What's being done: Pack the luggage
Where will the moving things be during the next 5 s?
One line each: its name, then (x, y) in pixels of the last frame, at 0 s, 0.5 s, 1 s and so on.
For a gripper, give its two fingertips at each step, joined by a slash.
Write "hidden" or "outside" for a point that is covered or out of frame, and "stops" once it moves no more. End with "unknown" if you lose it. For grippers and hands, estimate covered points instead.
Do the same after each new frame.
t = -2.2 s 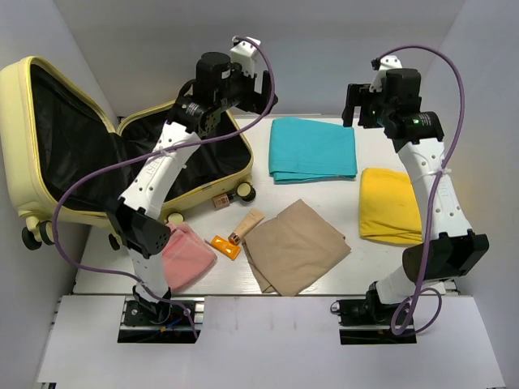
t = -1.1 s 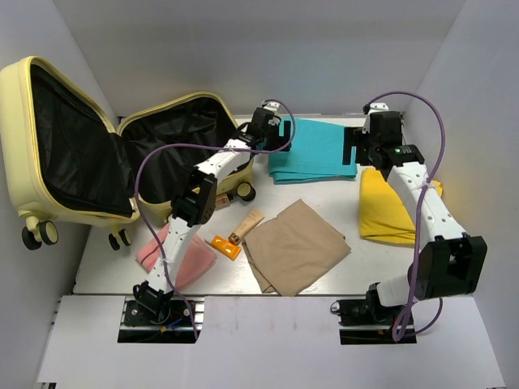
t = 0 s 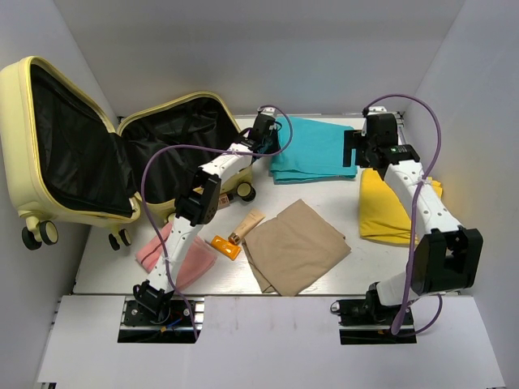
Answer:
teal cloth: (313, 150) (317, 148) (297, 136) (259, 135) (243, 133) (241, 133) (243, 135) (244, 137) (244, 136) (235, 139) (209, 150)
robot's left gripper: (279, 149)/(280, 149) (284, 145)/(284, 145) (284, 111)/(284, 111) (225, 103)/(225, 103) (205, 110)/(205, 110) (206, 119)/(206, 119) (213, 123)/(213, 123) (213, 123)/(213, 123) (213, 123)/(213, 123) (200, 122)/(200, 122) (149, 134)/(173, 129)
robot's right gripper: (349, 159)/(375, 159) (353, 158)/(381, 158) (354, 165)/(381, 166) (355, 164)/(383, 165) (350, 166)/(377, 167) (293, 122)/(311, 122) (271, 134)/(283, 138) (266, 141)/(282, 143) (270, 149)/(270, 149) (252, 126)/(252, 126) (198, 129)/(198, 129)

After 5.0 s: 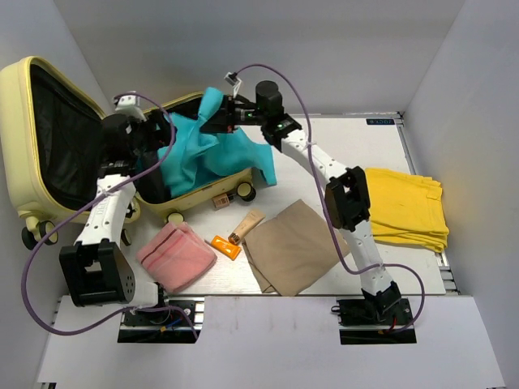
teal cloth: (209, 150) (208, 154) (207, 158) (207, 159) (206, 159) (188, 152) (168, 158) (164, 163) (181, 164) (190, 164) (190, 164)
robot's left gripper: (153, 132)/(176, 128) (151, 130)/(173, 122) (195, 117)/(212, 111) (199, 145)/(214, 144) (207, 148)/(207, 148) (132, 137)/(132, 137) (99, 138)/(99, 138) (105, 134)/(105, 134) (191, 140)/(191, 140) (215, 144)/(215, 143) (193, 143)/(216, 137)
robot's right gripper: (201, 129)/(201, 129) (201, 135)/(201, 135) (194, 146)/(194, 146) (199, 160)/(199, 160) (197, 165)/(203, 159) (228, 141)/(246, 136) (259, 161)/(278, 159) (264, 171)/(283, 168) (279, 179)/(300, 175) (289, 186)/(311, 183) (295, 185)/(317, 181)

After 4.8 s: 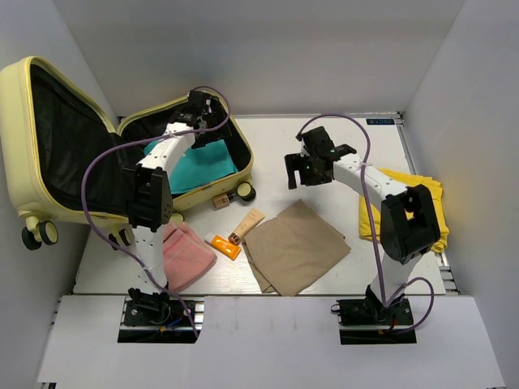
yellow folded garment: (402, 208) (402, 208) (402, 208) (402, 210) (380, 201) (345, 185) (312, 170) (313, 170) (314, 170) (313, 169) (304, 162)
robot's left gripper: (206, 144)/(228, 137) (168, 150)/(177, 147) (178, 176)/(187, 173) (168, 136)/(192, 130) (207, 134)/(231, 136) (242, 139)/(263, 143) (269, 143)/(292, 148) (268, 168)/(291, 168) (273, 173)/(289, 171) (285, 168)/(285, 168) (283, 149)/(285, 149)
robot's right gripper: (290, 187)/(312, 184) (306, 185)/(330, 182) (345, 179)/(370, 182) (356, 211)/(377, 213) (348, 193)/(349, 193) (279, 170)/(292, 172) (326, 153)/(349, 161) (354, 175)/(378, 185) (354, 177)/(379, 187) (360, 179)/(385, 190) (365, 181)/(389, 192)

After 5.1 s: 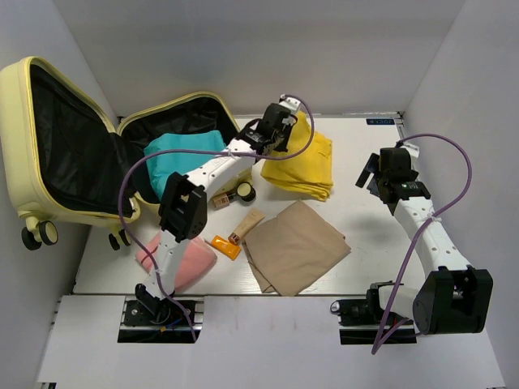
yellow folded garment: (302, 160) (258, 143) (224, 140) (196, 159) (192, 161) (190, 161) stops
robot's left gripper: (281, 139)/(283, 140) (241, 115)/(244, 116) (190, 119)/(192, 119) (162, 163)/(164, 162) (155, 160)/(161, 159) (138, 146)/(154, 141) (146, 168)/(158, 164) (149, 146)/(174, 140) (209, 203)/(235, 204) (240, 251)/(264, 254) (239, 266)/(264, 267)
robot's right gripper: (365, 181)/(390, 192) (365, 182)/(390, 193) (362, 186)/(386, 196) (358, 188)/(383, 197) (351, 186)/(376, 192) (344, 186)/(368, 189) (327, 196)/(350, 196) (312, 226)/(331, 217) (313, 224)/(329, 217) (312, 224)/(330, 220) (316, 216)/(334, 214)

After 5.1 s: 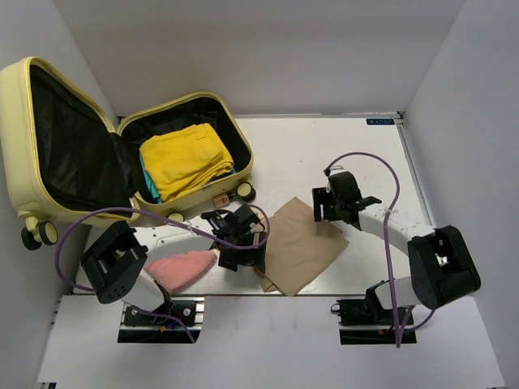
tan cloth: (294, 246) (297, 246) (306, 237) (305, 208) (276, 177) (244, 169) (211, 162) (194, 158) stops
robot's left gripper: (238, 269)/(264, 270) (257, 266)/(277, 262) (279, 248)/(279, 248) (294, 195)/(295, 195) (268, 160)/(269, 160) (214, 148)/(215, 148) (176, 150)/(177, 150) (153, 155)/(154, 154) (143, 168)/(164, 156) (146, 182)/(169, 170) (154, 188)/(169, 181)
robot's right gripper: (315, 214)/(334, 212) (323, 216)/(344, 215) (332, 211)/(355, 212) (337, 213)/(362, 213) (340, 213)/(365, 214) (340, 212)/(366, 212) (340, 213)/(365, 212) (340, 211)/(366, 210) (335, 211)/(361, 208) (273, 154)/(291, 146) (208, 151)/(222, 145)

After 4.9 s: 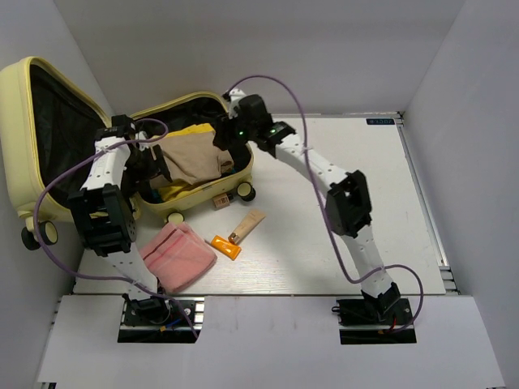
pink towel: (177, 257) (177, 257) (177, 257) (177, 257) (177, 257) (177, 257) (177, 257) (177, 257) (173, 258) (170, 259) (189, 221)
robot's left gripper: (151, 190)/(171, 181) (162, 189)/(162, 189) (148, 192)/(169, 182) (163, 184)/(163, 184) (158, 188)/(158, 188) (148, 198)/(169, 186) (162, 200)/(191, 194) (194, 245)/(221, 252) (189, 260)/(213, 270) (192, 267)/(192, 267) (201, 210)/(202, 210)
robot's right gripper: (214, 143)/(228, 137) (210, 152)/(212, 152) (218, 147)/(218, 147) (217, 149)/(223, 146) (216, 153)/(223, 149) (213, 152)/(228, 141) (251, 161)/(272, 148) (301, 193)/(325, 186) (308, 192)/(332, 187) (311, 192)/(335, 187) (313, 193)/(338, 188)

